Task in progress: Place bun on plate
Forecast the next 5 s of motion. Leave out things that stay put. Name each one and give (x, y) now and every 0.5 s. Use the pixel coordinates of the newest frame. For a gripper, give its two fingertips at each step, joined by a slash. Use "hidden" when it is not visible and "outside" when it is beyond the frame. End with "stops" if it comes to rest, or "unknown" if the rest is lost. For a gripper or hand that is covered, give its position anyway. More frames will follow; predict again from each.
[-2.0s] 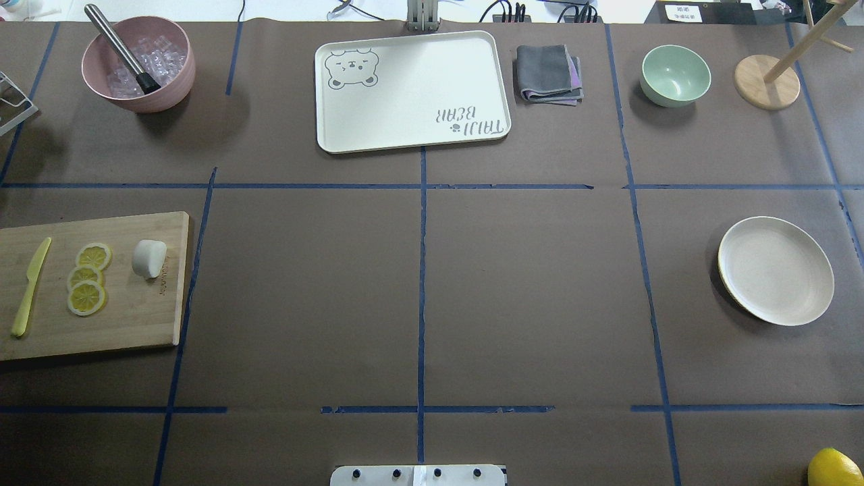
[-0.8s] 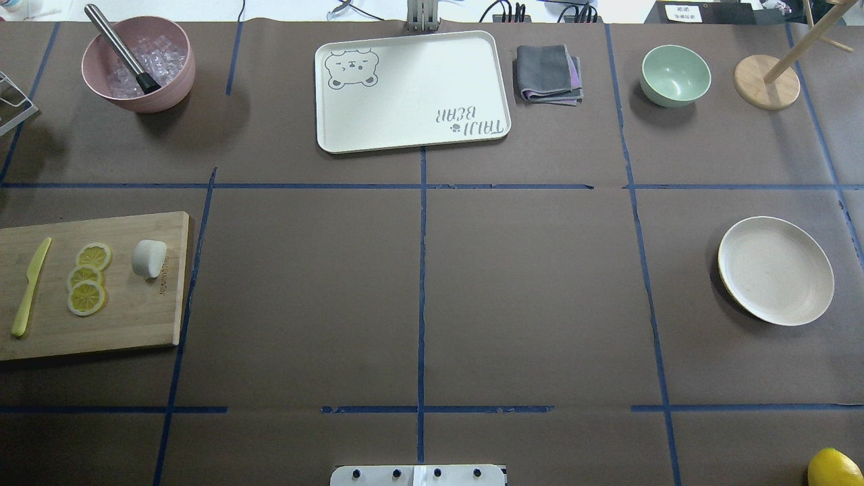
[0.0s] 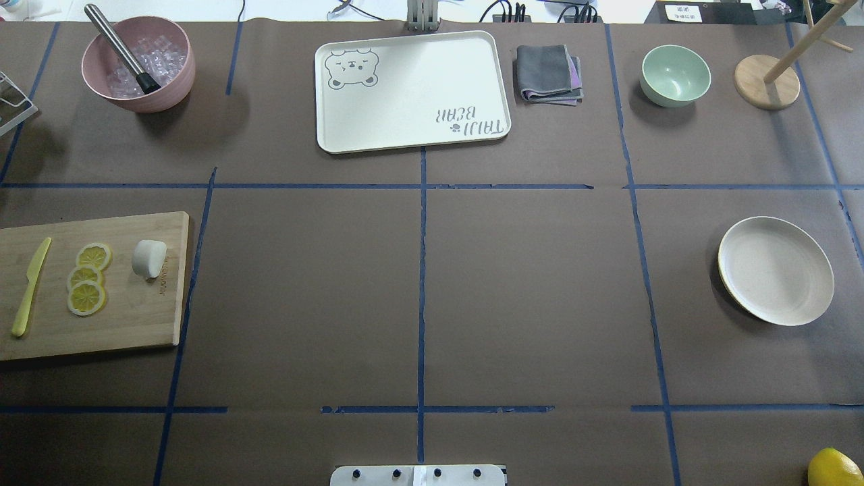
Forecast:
round cream plate: (775, 270) (775, 270) (775, 270) (775, 270) (775, 270) (770, 269) (752, 244) (662, 190) (530, 193) (470, 229) (423, 260)
robot's right gripper: outside (840, 204)/outside (811, 241)/(856, 244) (804, 260)/(847, 262) (809, 265)/(840, 266) (818, 266)/(822, 266) (812, 246)/(814, 246) (718, 193)/(720, 194) (571, 211)/(573, 212) (495, 255)/(497, 256) (477, 269)/(479, 270)

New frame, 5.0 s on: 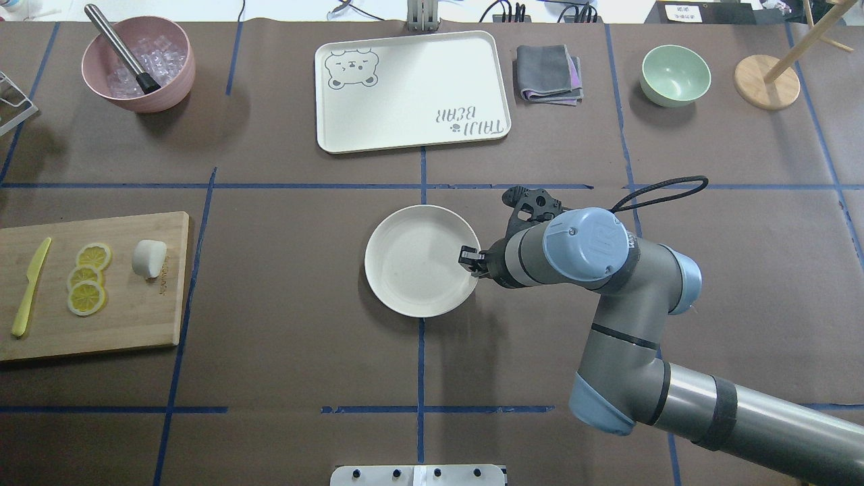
robot's left gripper: outside outside outside outside/(38, 222) (83, 244)/(136, 242) (127, 250)/(177, 250) (123, 255)/(174, 255) (118, 260)/(168, 260) (124, 262)/(168, 262) (135, 263)/(164, 263) (140, 264)/(159, 264)
robot's right gripper: (477, 269)/(479, 270) (470, 254)/(493, 262) (491, 221)/(541, 235) (568, 172)/(622, 178) (657, 156)/(715, 151) (690, 154)/(749, 149) (693, 150)/(753, 145) (694, 150)/(754, 145) (698, 147)/(758, 142) stops

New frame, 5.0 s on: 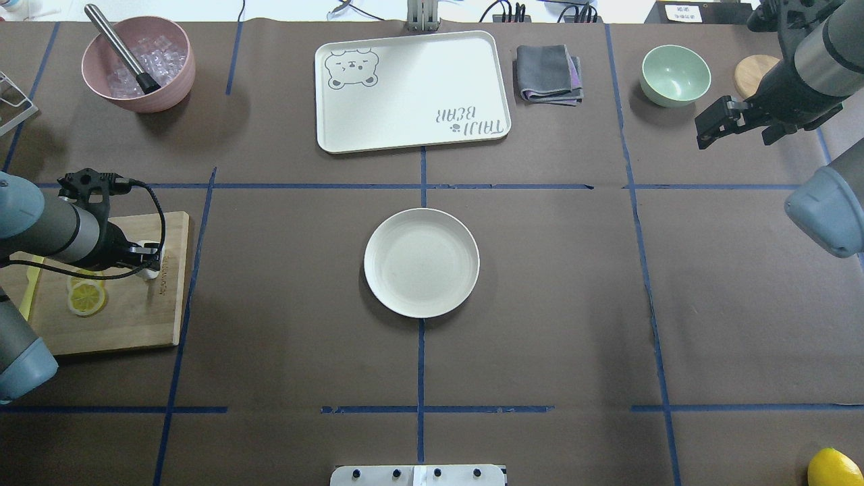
white bun: (149, 259) (154, 254) (218, 255) (347, 268) (420, 258) stops
robot's left gripper: (140, 264)/(159, 264) (144, 262)/(158, 262) (198, 250)/(213, 249) (339, 273)/(354, 270) (413, 264)/(427, 261) (416, 262)/(432, 259) (404, 262)/(442, 256) (368, 239)/(420, 234) (234, 200)/(291, 208) (44, 154)/(100, 169) outside
robot's right gripper: (701, 144)/(762, 139) (702, 143)/(763, 139) (704, 143)/(765, 139) (713, 144)/(774, 141) (719, 148)/(780, 145) (721, 146)/(782, 143) (722, 145)/(784, 142) (742, 149)/(803, 144) (840, 166)/outside outside outside

